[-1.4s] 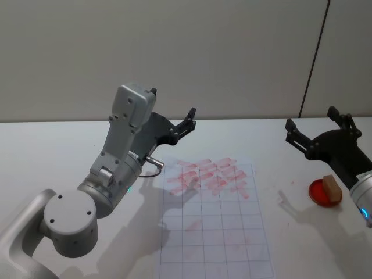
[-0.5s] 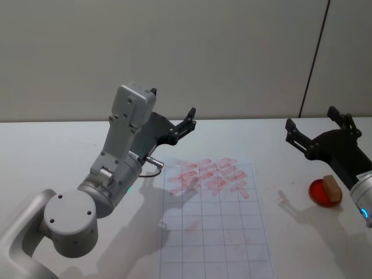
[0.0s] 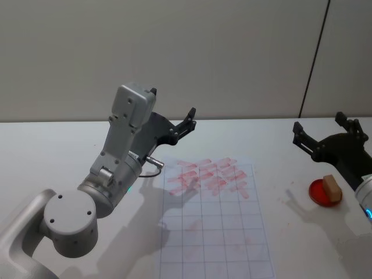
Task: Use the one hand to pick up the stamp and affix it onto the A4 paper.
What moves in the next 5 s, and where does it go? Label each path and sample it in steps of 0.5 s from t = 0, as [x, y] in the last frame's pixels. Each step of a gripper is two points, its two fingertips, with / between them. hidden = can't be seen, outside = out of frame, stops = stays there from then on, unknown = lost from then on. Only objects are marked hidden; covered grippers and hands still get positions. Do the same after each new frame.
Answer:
wooden stamp: [332, 189] [332, 189] [332, 189] [332, 189] [332, 189] [328, 189] [330, 188] [334, 187] [332, 184] [322, 167] [299, 161]
robot's right gripper: [296, 128]/[335, 118] [312, 141]/[351, 135] [317, 162]/[355, 157] [316, 177]/[353, 171] [312, 186]/[343, 179] [318, 190]/[331, 186] [323, 189]/[332, 187] [327, 187]/[335, 186] [326, 188]/[335, 187] [319, 172]/[327, 171] [296, 155]/[304, 154]

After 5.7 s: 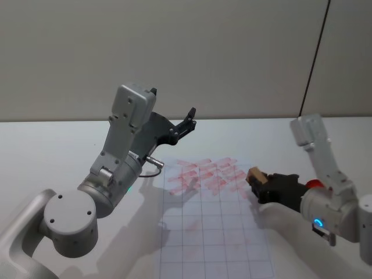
wooden stamp: [257, 180] [245, 184] [237, 189] [235, 194] [235, 196] [233, 192] [248, 179] [272, 164] [293, 160] [308, 172] [318, 181]
robot's right gripper: [252, 181]/[259, 178] [237, 187]/[244, 184] [232, 193]/[238, 190] [231, 200]/[238, 196] [230, 205]/[237, 202] [228, 203]/[235, 199] [235, 167]/[242, 163] [264, 151]/[272, 148] [289, 164]/[297, 162] [306, 176]/[314, 174] [312, 183]/[320, 181]

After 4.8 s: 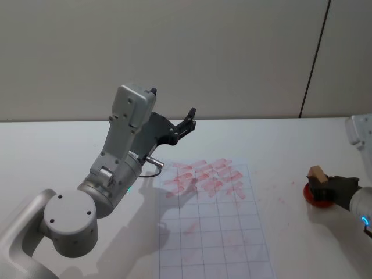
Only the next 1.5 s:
wooden stamp: [317, 179] [319, 184] [320, 187] [320, 187]
robot's right gripper: [311, 181]/[319, 179] [308, 183]/[326, 179] [304, 169]/[337, 161] [308, 148]/[345, 136]

